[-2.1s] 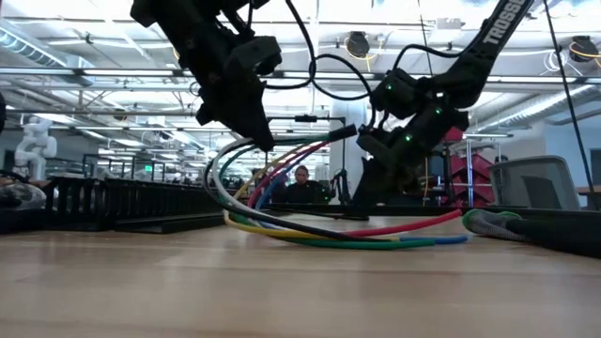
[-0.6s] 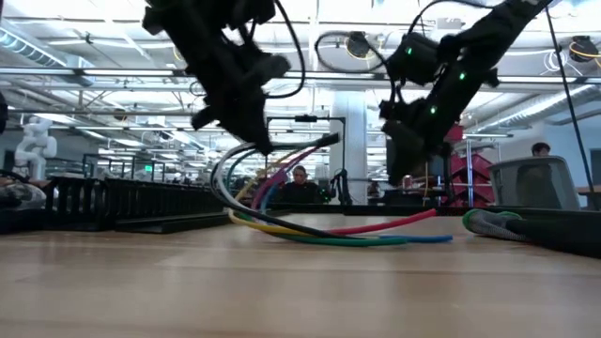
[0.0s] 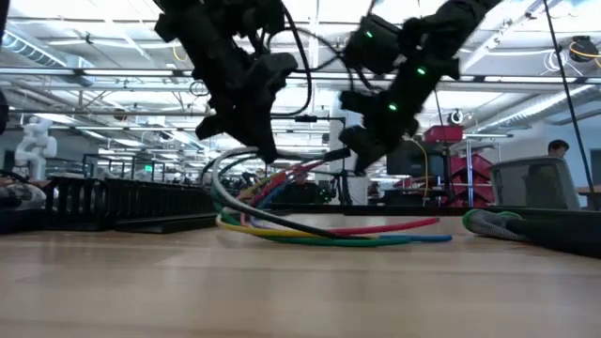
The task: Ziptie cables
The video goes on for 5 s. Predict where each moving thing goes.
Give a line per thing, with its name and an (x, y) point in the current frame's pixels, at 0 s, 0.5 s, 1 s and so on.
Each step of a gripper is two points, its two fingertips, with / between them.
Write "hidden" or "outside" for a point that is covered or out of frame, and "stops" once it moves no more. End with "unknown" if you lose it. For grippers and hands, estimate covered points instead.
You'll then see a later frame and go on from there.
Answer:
multicolored cable bundle: (291, 204) (295, 205) (312, 208) (315, 209) (318, 209) (318, 208) (319, 207) (317, 210) (322, 212) (329, 214) (332, 216)
black zip tie: (333, 174) (333, 175) (331, 172) (331, 172) (328, 170) (319, 159) (317, 156) (320, 160) stops
robot's left gripper: (273, 162)/(273, 161) (280, 163)/(281, 162) (281, 168)/(281, 168) (291, 165)/(291, 165) (285, 166)/(285, 166) (280, 169)/(280, 169) (280, 168)/(281, 167) (281, 167)/(281, 167) (281, 188)/(281, 188) stops
robot's right gripper: (354, 169)/(354, 169) (354, 164)/(354, 164) (352, 163)/(352, 163) (349, 163)/(349, 163) (350, 164)/(350, 164) (335, 147)/(335, 147) (341, 147)/(341, 147) (342, 148)/(342, 148) (342, 150)/(342, 150) (340, 151)/(340, 151) (345, 155)/(345, 155)

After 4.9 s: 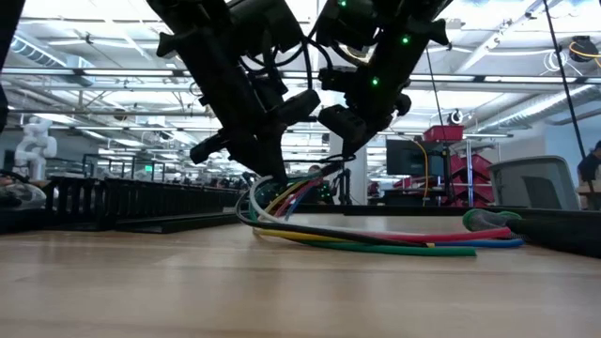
multicolored cable bundle: (332, 216) (331, 217) (334, 216) (337, 216) (336, 216) (334, 217) (333, 217) (329, 217) (324, 215) (317, 221) (331, 225)
black zip tie: (324, 161) (326, 162) (328, 170) (328, 175) (323, 175) (319, 174) (316, 173) (316, 174) (307, 161) (332, 155) (348, 117)
long black duct cover: (183, 222) (183, 222) (183, 222) (183, 222) (183, 222) (183, 222) (183, 222) (183, 222) (183, 222) (183, 222) (230, 222)
robot's left gripper: (284, 185)/(285, 185) (278, 190)/(279, 189) (283, 182)/(283, 182) (290, 182)/(290, 182) (287, 184)/(288, 184) (278, 189)/(278, 189) (278, 189)/(279, 189) (269, 193)/(270, 193) (264, 196)/(265, 196) (251, 200)/(252, 200) (276, 212)/(277, 211)
robot's right gripper: (346, 154)/(346, 154) (347, 152)/(347, 152) (355, 171)/(355, 171) (349, 168)/(349, 168) (344, 167)/(344, 167) (342, 165)/(342, 165) (336, 159)/(336, 159) (338, 159)/(338, 159) (327, 143)/(327, 143) (357, 145)/(357, 145) (376, 120)/(376, 120)

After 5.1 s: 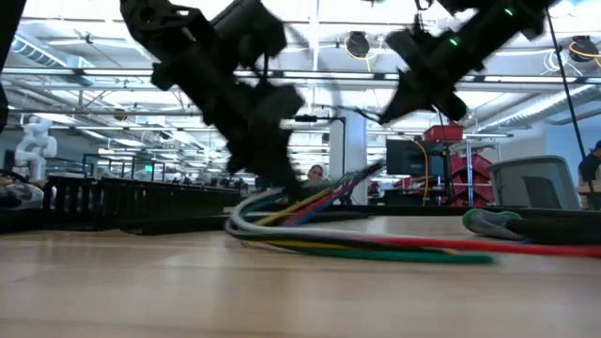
multicolored cable bundle: (333, 225) (282, 234) (272, 199) (235, 136) (205, 136) (195, 141) (188, 165) (204, 194) (200, 168) (223, 74) (195, 54)
black zip tie: (351, 110) (398, 176) (390, 169) (346, 161) (326, 214) (326, 224) (321, 226) (303, 227) (303, 227) (292, 222) (287, 222)
black slotted cable duct: (134, 202) (99, 201) (111, 201) (111, 201) (111, 201) (111, 201) (103, 202) stops
long black duct cover: (239, 222) (324, 222) stops
robot's left gripper: (309, 192)/(310, 192) (234, 223)/(234, 223) (261, 140)/(261, 140) (219, 56)/(219, 56) (211, 57)/(211, 57) (198, 63)/(198, 63) (234, 123)/(234, 123) (280, 160)/(279, 160) (258, 113)/(257, 113) outside outside
robot's right gripper: (382, 127)/(382, 127) (430, 179)/(430, 179) (419, 177)/(419, 177) (404, 182)/(404, 182) (355, 223)/(355, 223) (362, 204)/(365, 208) (402, 141)/(412, 140) (419, 129)/(430, 130) (423, 133)/(432, 134) (433, 131)/(429, 140) (325, 170)/(331, 177)

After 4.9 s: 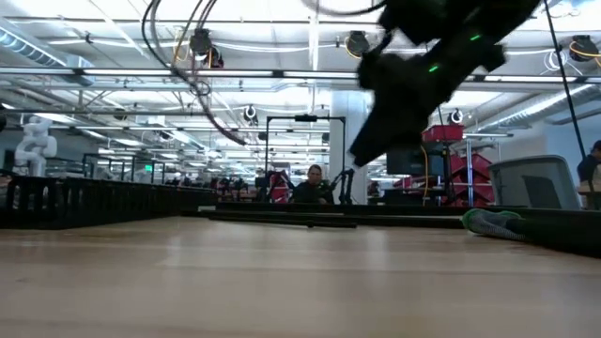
multicolored cable bundle: (197, 52) (185, 65) (170, 68) stops
robot's right gripper: (346, 157)/(352, 166) (278, 201)/(284, 202) (271, 200)/(278, 200) (277, 196)/(284, 194) (277, 198)/(283, 198) (279, 200)/(285, 199) (281, 201)/(285, 201) (279, 210)/(284, 209) (280, 208)/(281, 208) (272, 204)/(275, 203) (272, 222)/(278, 221)

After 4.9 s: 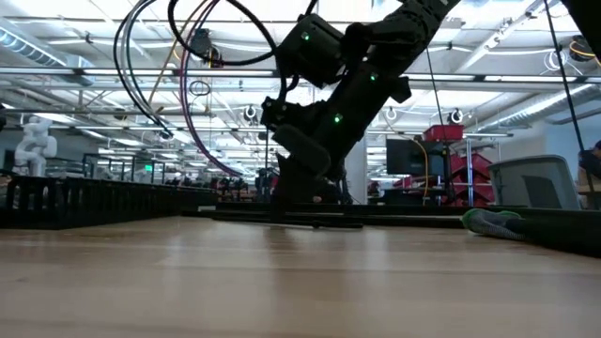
multicolored cable bundle: (173, 66) (173, 66) (200, 79) (228, 92) (255, 105) (269, 139) (271, 141) (271, 145) (274, 148) (284, 136) (295, 124)
black zip tie: (292, 223) (283, 221) (312, 168) (341, 116) (370, 64) (352, 48) (347, 33) (341, 40) (331, 47) (326, 53) (323, 53)
robot's left gripper: outside outside outside (184, 9)/(184, 9) (252, 27)/(252, 27) (274, 67)/(274, 67) (271, 72)/(271, 72) (273, 76)/(273, 76) (283, 75)/(283, 75) (304, 62)/(304, 62) (317, 44)/(317, 44)
robot's right gripper: (270, 216)/(277, 215) (283, 235)/(283, 235) (306, 131)/(306, 131) (369, 76)/(369, 76) (370, 49)/(370, 49) (356, 34)/(356, 34) (354, 17)/(354, 17) (349, 26)/(349, 26) (326, 42)/(326, 42) (328, 39)/(328, 39) (323, 49)/(323, 49)

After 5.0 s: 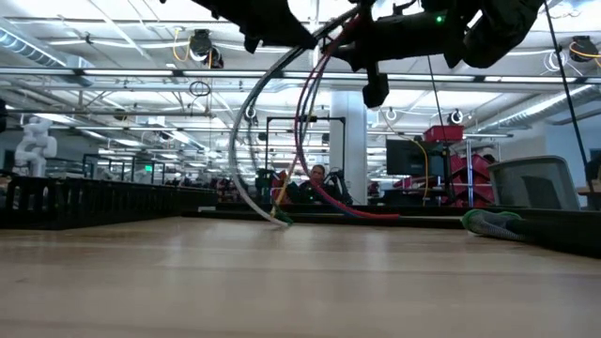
multicolored cable bundle: (295, 124) (300, 122) (300, 122) (303, 121) (308, 122) (313, 122) (316, 121) stops
black zip tie: (323, 53) (323, 52) (320, 51) (316, 53) (312, 59) (308, 64) stops
robot's left gripper: (317, 44)/(317, 44) (324, 44)/(325, 43) (326, 43)/(326, 43) (324, 48)/(324, 48) (313, 60)/(313, 60) (318, 51)/(318, 51) (316, 55)/(316, 55) stops
robot's right gripper: (323, 49)/(323, 49) (320, 52)/(320, 52) (319, 46)/(321, 54) (326, 20)/(330, 40) (372, 24)/(379, 39) (371, 55)/(381, 68) (353, 32)/(362, 45) (346, 33)/(356, 53) (350, 28)/(364, 45) (347, 11)/(358, 31) (342, 19)/(352, 34)

